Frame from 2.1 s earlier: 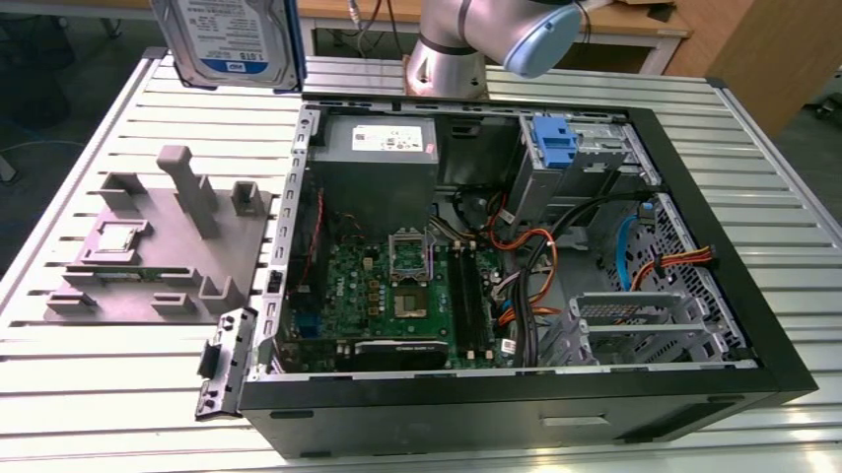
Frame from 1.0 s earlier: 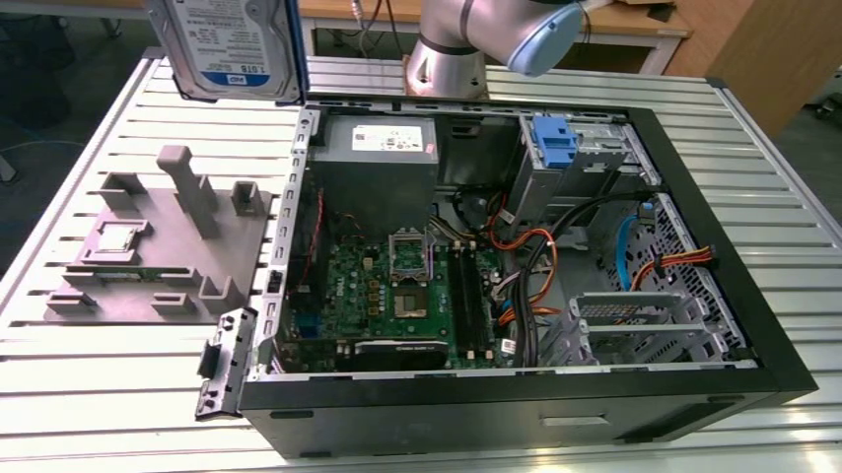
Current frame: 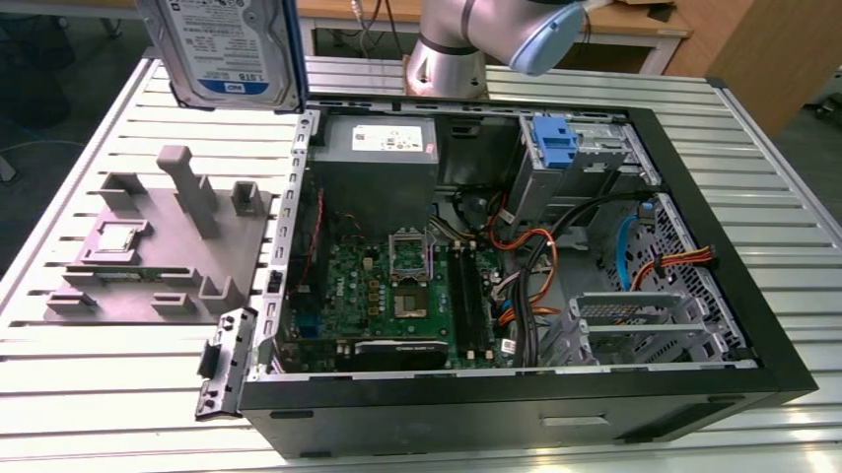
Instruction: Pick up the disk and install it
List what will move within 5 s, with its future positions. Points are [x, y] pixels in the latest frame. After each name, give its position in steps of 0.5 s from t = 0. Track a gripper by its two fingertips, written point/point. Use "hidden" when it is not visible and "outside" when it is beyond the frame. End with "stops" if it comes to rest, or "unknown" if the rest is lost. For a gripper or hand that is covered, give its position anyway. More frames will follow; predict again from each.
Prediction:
hard disk in blue caddy: [218, 30] [228, 30] [242, 31] [254, 32] [264, 32] [273, 32] [279, 32] [282, 32] [284, 32] [285, 32] [291, 32]

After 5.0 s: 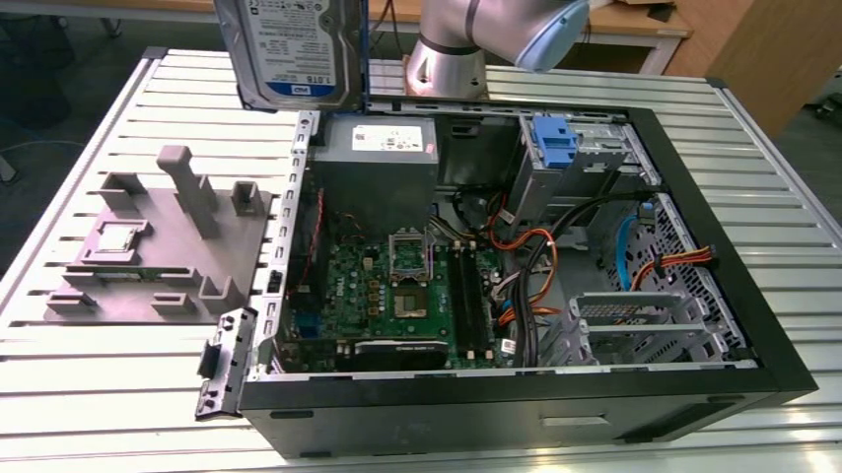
hard disk in blue caddy: [291, 32] [289, 35] [287, 41] [292, 47] [308, 50] [324, 52] [335, 53] [336, 55] [337, 56] [339, 58] [349, 60]
gripper: outside outside outside outside outside outside outside outside/[283, 0] outside/[283, 0] outside/[283, 2] outside/[292, 9]

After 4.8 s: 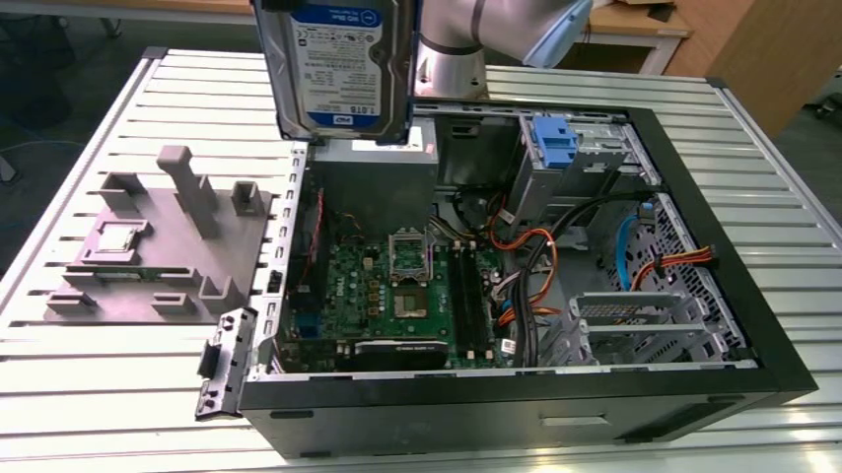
hard disk in blue caddy: [339, 59] [365, 61] [390, 63] [415, 65] [440, 67] [457, 70] [471, 72] [477, 73] stops
gripper: outside/[284, 6] outside/[312, 13] outside/[348, 18] [377, 2]/[375, 23] [395, 6]/[394, 27] [411, 10]/[412, 31] [427, 14]/[428, 35] [434, 15]/[435, 36] stops

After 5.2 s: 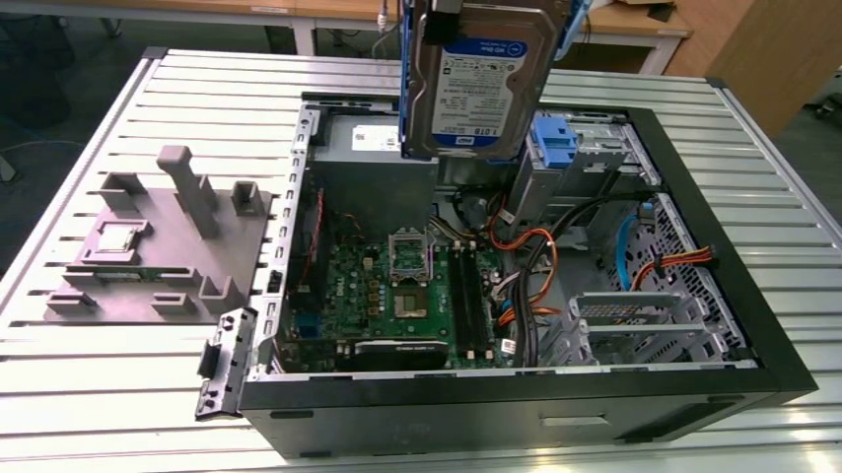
hard disk in blue caddy: [482, 76] [483, 79] [483, 79] [483, 80] [483, 80] [484, 87] [486, 94] [487, 101] [488, 107] stops
gripper: [436, 19]/[438, 40] [437, 21]/[438, 42] [437, 23]/[438, 44] [437, 23]/[438, 44] [437, 23]/[438, 44] [438, 28]/[439, 50] [439, 40]/[441, 63] [440, 48]/[442, 72] stops

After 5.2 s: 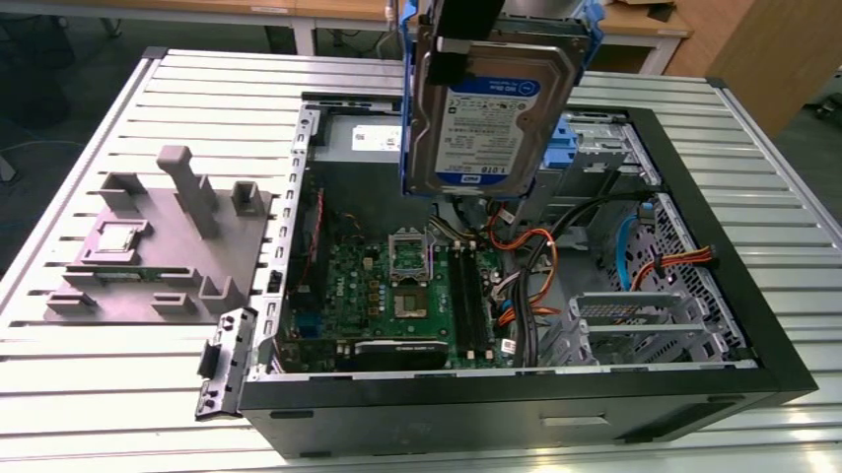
hard disk in blue caddy: [489, 112] [492, 125] [493, 134] [495, 139] [497, 145] [497, 145] [497, 145] [504, 145] [507, 146] stops
gripper: [441, 53]/[443, 77] [442, 64]/[444, 90] [443, 76]/[446, 103] [444, 80]/[446, 109] [445, 87]/[447, 117] [445, 88]/[447, 117] [445, 88]/[447, 117] [453, 88]/[456, 118] stops

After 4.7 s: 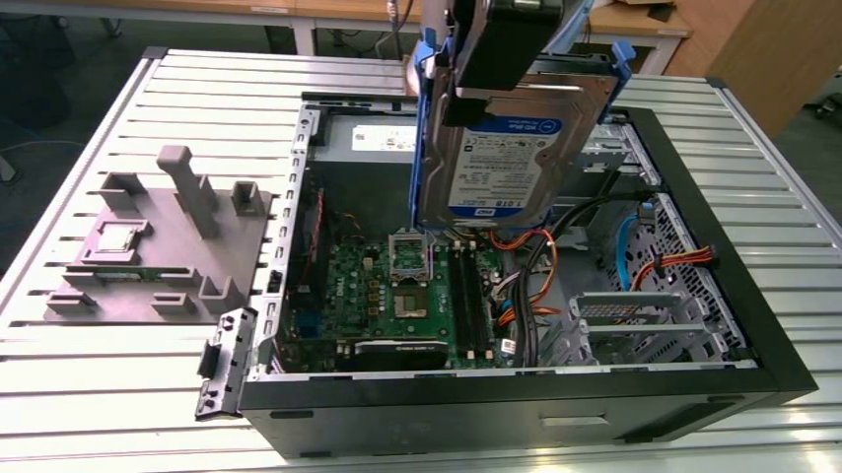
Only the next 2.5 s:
hard disk in blue caddy: [508, 146] [513, 152] [524, 156] stops
gripper: [456, 89]/[459, 118] [457, 93]/[461, 123] [470, 99]/[474, 129] stops

